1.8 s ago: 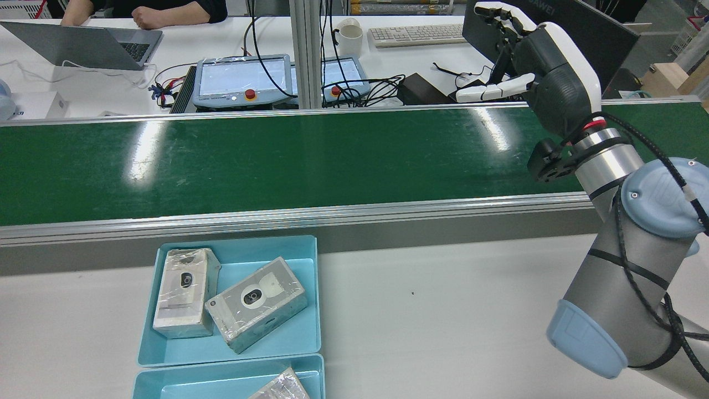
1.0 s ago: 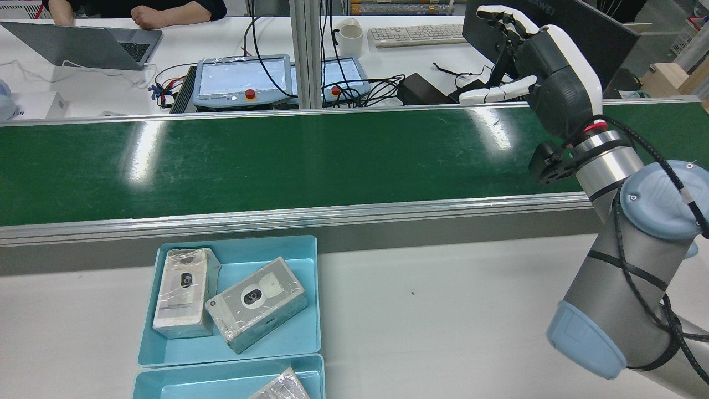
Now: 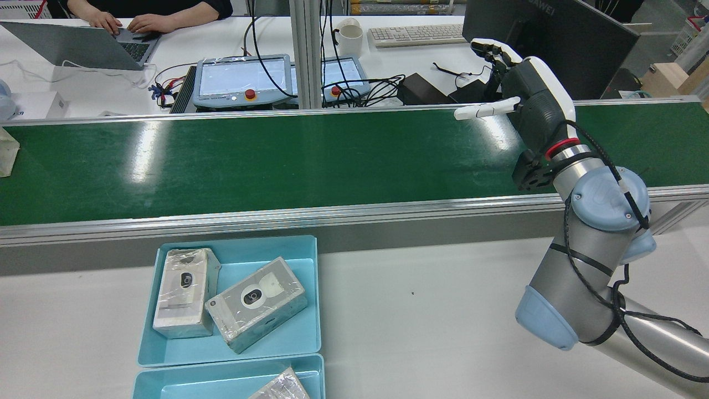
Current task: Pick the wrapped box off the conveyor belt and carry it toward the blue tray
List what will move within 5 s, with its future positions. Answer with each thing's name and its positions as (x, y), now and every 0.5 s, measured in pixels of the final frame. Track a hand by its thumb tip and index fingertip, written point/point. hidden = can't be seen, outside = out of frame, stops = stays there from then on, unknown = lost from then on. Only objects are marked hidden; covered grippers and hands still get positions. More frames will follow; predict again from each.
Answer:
plastic-wrapped white box: (2, 146) (13, 133) (28, 130) (45, 127) (70, 126) (100, 124) (129, 123) (151, 122) (184, 121) (214, 119) (234, 118)
white and black five-fingered robot hand: (455, 114)/(472, 44) (455, 123)/(460, 53) (445, 120)/(452, 55) (438, 119)/(446, 57) (438, 121)/(446, 58) (437, 122)/(445, 59) (436, 123)/(444, 60) (437, 122)/(444, 59) stops
human hand on the right: (133, 22)/(128, 31) (133, 23)/(128, 32) (133, 23)/(128, 32) (134, 25)/(130, 33) (139, 31)/(139, 43) (137, 36)/(138, 49) (133, 38)/(133, 51) (131, 38)/(132, 49) (127, 39)/(127, 49) (131, 40)/(129, 52) (131, 43)/(131, 55)

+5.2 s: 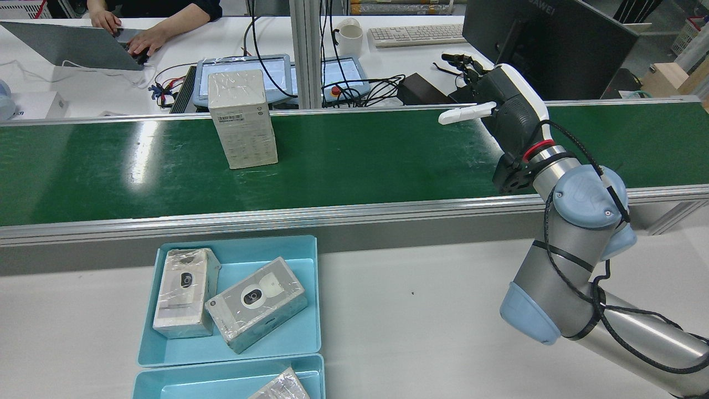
plastic-wrapped white box: (243, 117) (284, 116) (304, 116) (320, 115) (353, 114) (380, 113) (393, 112) (407, 112) (418, 111) (415, 108) (384, 129)
white and black five-fingered robot hand: (439, 119)/(442, 57) (439, 119)/(442, 57) (439, 119)/(442, 57) (437, 119)/(442, 57) (425, 133)/(436, 75) (415, 142)/(426, 80) (409, 139)/(421, 83) (403, 136)/(416, 86) (398, 132)/(412, 88) (398, 122)/(411, 78) (369, 138)/(377, 89)
human hand on the left: (121, 23)/(116, 33) (120, 23)/(115, 33) (120, 23)/(115, 33) (119, 23)/(115, 33) (114, 21)/(108, 31) (89, 24)/(80, 35) (94, 24)/(91, 31) (99, 24)/(101, 27) (104, 24)/(111, 23) stops
human hand on the right: (130, 43)/(130, 54) (140, 42)/(136, 54) (135, 41)/(130, 51) (137, 43)/(134, 58) (126, 44)/(130, 55) (138, 39)/(136, 50) (137, 35)/(137, 47) (136, 32)/(137, 44) (135, 28)/(136, 40) (129, 21)/(127, 30) (126, 18)/(122, 27)

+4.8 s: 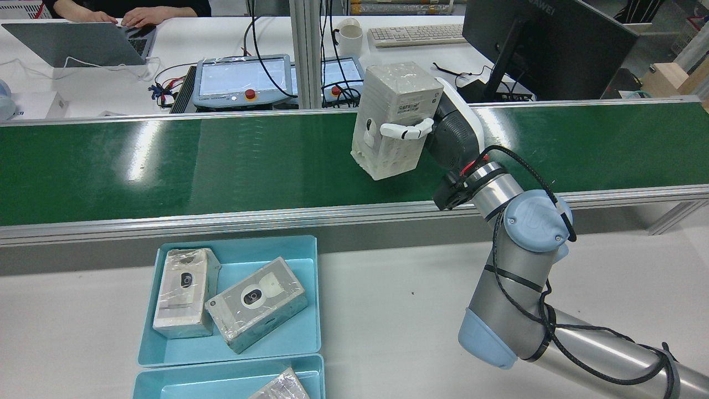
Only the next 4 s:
plastic-wrapped white box: (397, 120) (359, 147) (322, 175) (290, 211) (261, 239) (251, 247) (248, 256) (214, 286) (136, 334)
white and black five-fingered robot hand: (381, 129)/(391, 81) (344, 158)/(349, 107) (308, 191)/(309, 135) (276, 237)/(274, 172) (245, 274)/(235, 188) (234, 288)/(233, 177) (236, 296)/(225, 180) (243, 285)/(219, 175) (255, 239)/(240, 139)

